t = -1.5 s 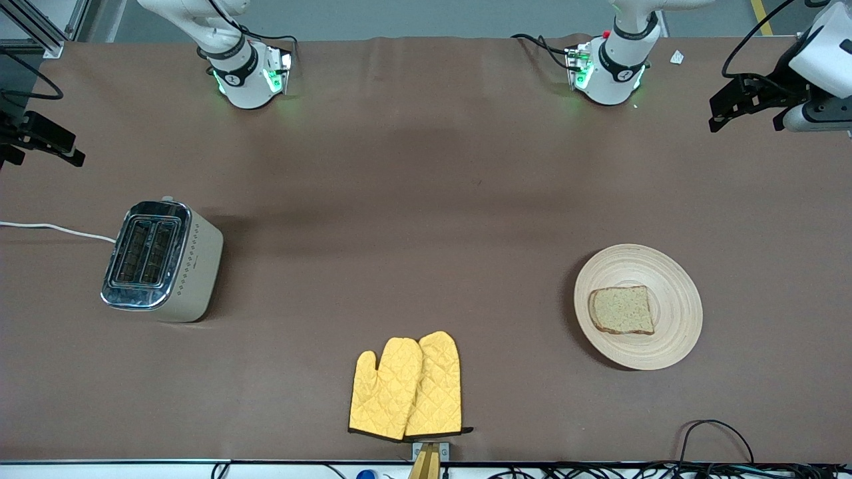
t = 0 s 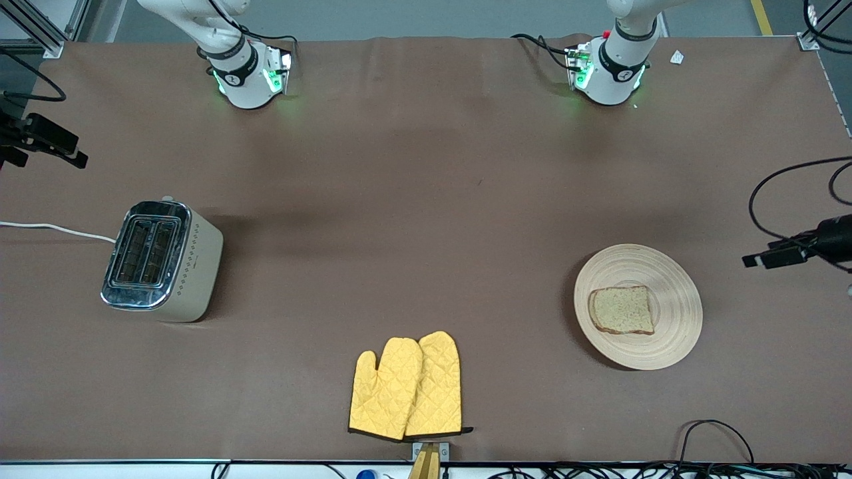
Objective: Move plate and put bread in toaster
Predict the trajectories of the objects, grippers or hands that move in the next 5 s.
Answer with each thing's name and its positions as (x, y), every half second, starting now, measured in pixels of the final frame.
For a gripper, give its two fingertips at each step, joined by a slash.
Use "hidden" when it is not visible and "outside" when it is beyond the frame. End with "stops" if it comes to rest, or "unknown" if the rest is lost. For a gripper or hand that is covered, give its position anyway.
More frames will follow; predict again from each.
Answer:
round wooden plate: (638, 306) (638, 306) (638, 306) (637, 306) (635, 309) (606, 316) (510, 295) (423, 278) (385, 272) (393, 270) (399, 269)
slice of bread: (622, 310) (622, 310) (622, 310) (621, 310) (619, 313) (590, 320) (494, 299) (408, 283) (371, 277) (379, 273) (386, 270)
robot's left gripper: (745, 263)/(768, 250) (714, 283)/(726, 275) (699, 289)/(706, 283) (690, 293)/(695, 288) (682, 296)/(683, 295) (653, 298)/(653, 297) (561, 281)/(562, 282) (469, 267)/(471, 268) (424, 253)/(426, 254) (446, 255)/(447, 255) (457, 267)/(471, 267)

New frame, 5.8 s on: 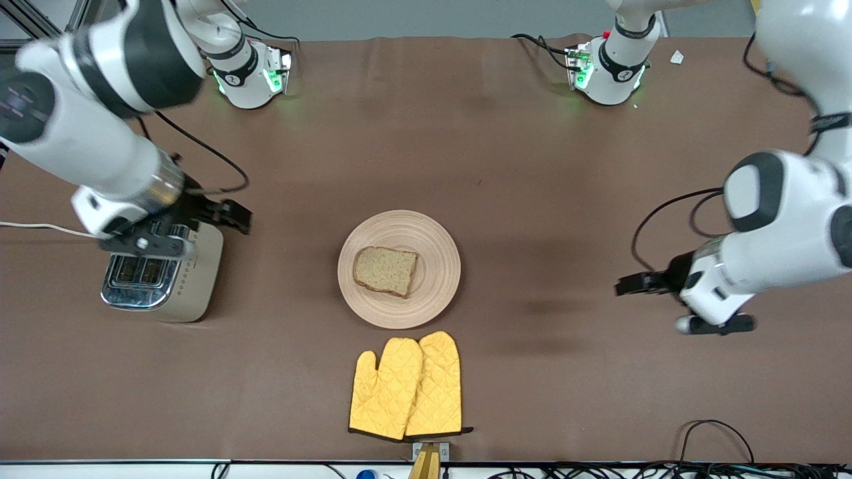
robot's left gripper: (617, 290)/(655, 289) (711, 219)/(766, 216) (722, 170)/(779, 168) (716, 169)/(773, 168) (715, 170)/(771, 169) (714, 171)/(771, 170) (721, 170)/(779, 169) stops
robot's right gripper: (199, 226)/(246, 229) (294, 252)/(334, 258) (324, 253)/(361, 260) (338, 255)/(372, 262) (344, 258)/(368, 263) (348, 261)/(370, 266) (352, 260)/(372, 264) (355, 262)/(369, 266) (357, 264)/(367, 266) stops

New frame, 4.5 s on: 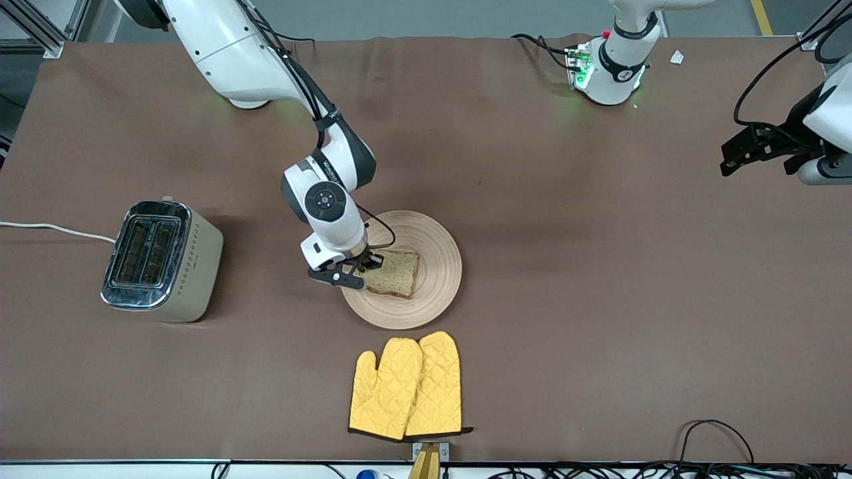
slice of bread: (390, 273) (389, 273) (369, 273) (349, 274) (299, 266) (209, 246) (153, 239) (120, 238) (117, 240) (128, 247) (144, 254)
robot's left gripper: (726, 170)/(784, 169) (724, 170)/(783, 169) (723, 170)/(781, 169) (722, 172)/(780, 171) (718, 173)/(775, 173) (718, 173)/(776, 173) (720, 173)/(778, 173) (724, 162)/(783, 161) (723, 153)/(782, 152) stops
robot's right gripper: (362, 267)/(362, 267) (362, 267)/(362, 267) (355, 266)/(355, 266) (331, 261)/(332, 261) (285, 250)/(285, 250) (197, 234)/(197, 234) (131, 230)/(132, 231) (105, 232)/(106, 232) (104, 237)/(105, 237) (118, 243)/(119, 243) (119, 247)/(126, 249)

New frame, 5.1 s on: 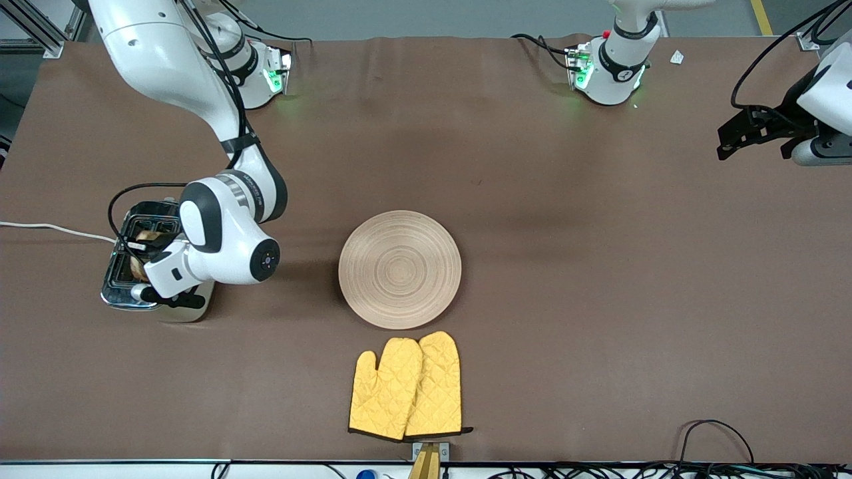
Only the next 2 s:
robot's right gripper: (117, 247)/(130, 250) (118, 241)/(164, 253) (119, 238)/(169, 258) (76, 224)/(126, 247) (1, 186)/(53, 200)

